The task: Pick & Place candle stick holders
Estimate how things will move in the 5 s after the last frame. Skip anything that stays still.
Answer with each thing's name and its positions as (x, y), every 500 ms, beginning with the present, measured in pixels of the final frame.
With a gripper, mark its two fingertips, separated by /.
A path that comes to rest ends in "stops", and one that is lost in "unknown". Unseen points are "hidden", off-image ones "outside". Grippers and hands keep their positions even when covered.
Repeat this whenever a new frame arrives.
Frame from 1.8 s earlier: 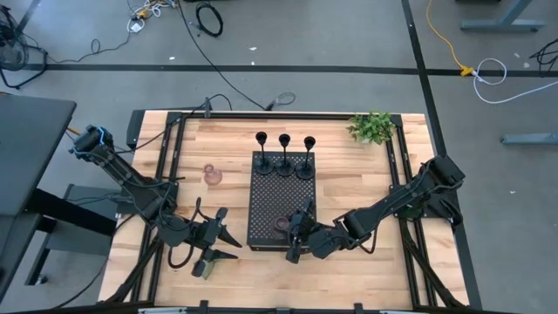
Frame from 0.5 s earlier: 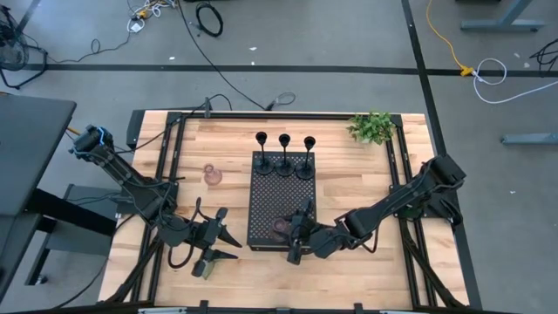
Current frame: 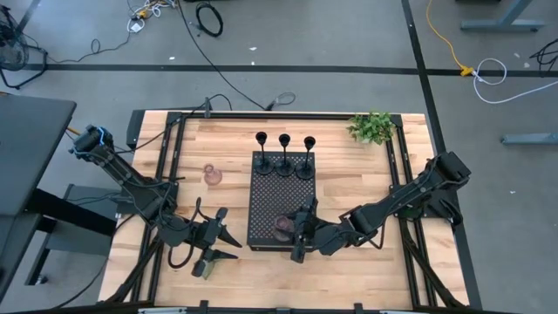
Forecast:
robot's left gripper: (242, 248)/(238, 257) (242, 248)/(238, 257) (242, 248)/(238, 257) (242, 248)/(238, 257) (242, 248)/(238, 257) (240, 249)/(237, 259) (242, 239)/(240, 248) (246, 214)/(246, 223) (233, 176)/(236, 183) (217, 165)/(222, 171) (209, 172)/(214, 177)
robot's right gripper: (276, 228)/(279, 216) (276, 233)/(279, 221) (279, 234)/(282, 220) (283, 227)/(287, 211) (301, 221)/(305, 205) (344, 175)/(351, 164) (353, 177)/(353, 165) (361, 169)/(363, 158) (359, 178)/(360, 167) stops

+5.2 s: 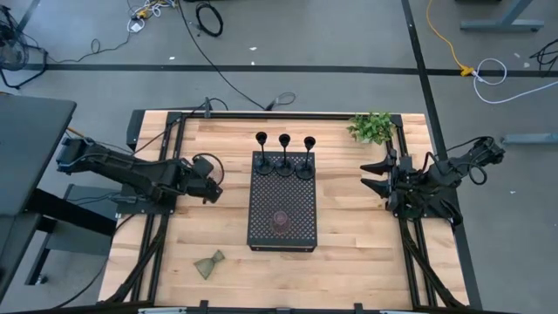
pink glass candlestick holder: (212, 174) (212, 174) (212, 174) (212, 174) hidden hidden hidden (217, 189) (232, 203) (247, 213) (252, 215)
robot's left gripper: (208, 175)/(213, 179) (207, 179)/(212, 183) (201, 175)/(207, 179) (200, 168)/(213, 175) (204, 164)/(216, 171) (206, 166)/(213, 170) (203, 170)/(209, 176) (218, 182)/(222, 191) (231, 189)/(232, 200) (246, 200)/(246, 211) (251, 200)/(251, 212)
robot's right gripper: (359, 180)/(359, 168) (358, 180)/(359, 168) (358, 181)/(359, 169) (358, 181)/(359, 169) (358, 182)/(358, 170) (358, 182)/(358, 170) (358, 182)/(358, 170) (359, 179)/(359, 168) (355, 185)/(352, 173) (329, 208)/(326, 194) (288, 221)/(288, 205)

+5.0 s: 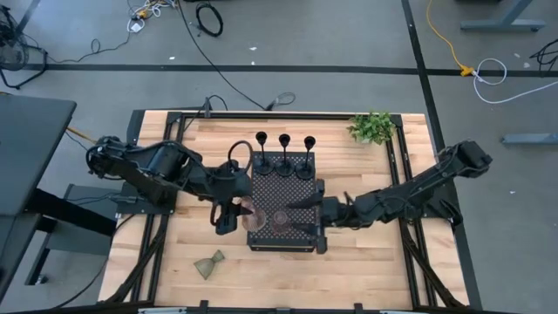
pink glass candlestick holder: (252, 215) (252, 217) (254, 219) (257, 221) (257, 222) (256, 222) (256, 223) (255, 223) (257, 230) (267, 230) (284, 228)
robot's right gripper: (286, 222)/(286, 206) (274, 220)/(274, 204) (267, 227)/(266, 205) (256, 228)/(256, 206) (246, 231)/(247, 210) (246, 229)/(247, 214) (247, 228)/(247, 217) (247, 229)/(247, 220) (251, 234)/(251, 227) (257, 230)/(258, 222) (274, 228)/(276, 220)

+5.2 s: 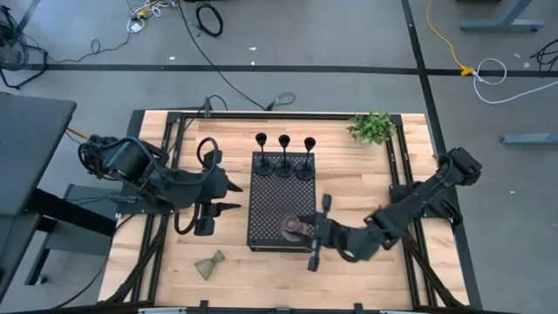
pink glass candlestick holder: (289, 226) (290, 226) (290, 227) (288, 225) (285, 222) (284, 222) (284, 222) (283, 221) (280, 220) stops
pink glass candlestick holder: (293, 229) (308, 232) (316, 232) (310, 229) (305, 227) (304, 225) stops
robot's left gripper: (242, 192)/(241, 205) (238, 187)/(237, 199) (234, 188)/(234, 200) (228, 195)/(228, 206) (226, 202)/(226, 212) (226, 207)/(226, 216) (226, 206)/(226, 216) (226, 206)/(226, 216) (225, 209)/(225, 219) stops
robot's right gripper: (285, 228)/(287, 220) (308, 232)/(312, 225) (310, 230)/(313, 224) (306, 226)/(309, 221) (299, 222)/(302, 216) (300, 222)/(303, 216) (300, 221)/(303, 215) (299, 220)/(302, 215) (296, 222)/(299, 216) (296, 224)/(300, 217) (295, 228)/(300, 218)

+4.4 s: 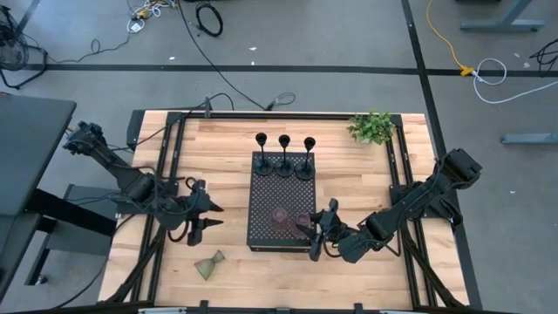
robot's left gripper: (224, 212)/(223, 222) (224, 212)/(223, 222) (224, 212)/(223, 222) (224, 212)/(223, 222) (223, 212)/(223, 222) (223, 214)/(223, 224) (219, 221)/(219, 230) (208, 226)/(210, 234) (209, 230)/(212, 237) (203, 248)/(208, 254) (205, 250)/(211, 256)
robot's right gripper: (296, 223)/(299, 216) (296, 228)/(300, 218) (295, 228)/(300, 217) (296, 228)/(301, 217) (296, 226)/(301, 215) (299, 233)/(306, 214) (309, 237)/(315, 217) (321, 242)/(325, 223) (321, 244)/(324, 225) (321, 246)/(324, 227) (322, 251)/(323, 232)

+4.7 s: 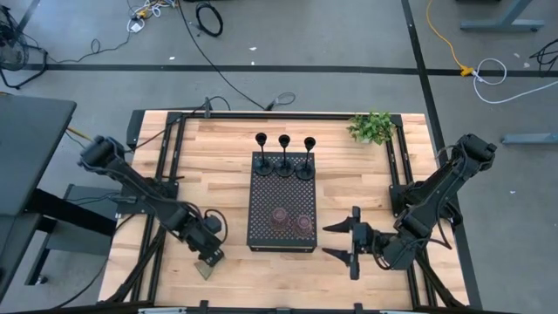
green glass candlestick holder: (208, 264) (208, 264) (208, 264) (209, 265) (210, 268) (213, 275) (218, 289) hidden hidden hidden hidden
robot's left gripper: (205, 250)/(211, 256) (205, 250)/(210, 256) (203, 253)/(209, 259) (206, 255)/(212, 261) (206, 261)/(211, 266) (202, 257)/(208, 262) (207, 244)/(212, 250) (209, 253)/(213, 261) (219, 260)/(217, 270) (226, 265)/(224, 276) (233, 255)/(227, 269)

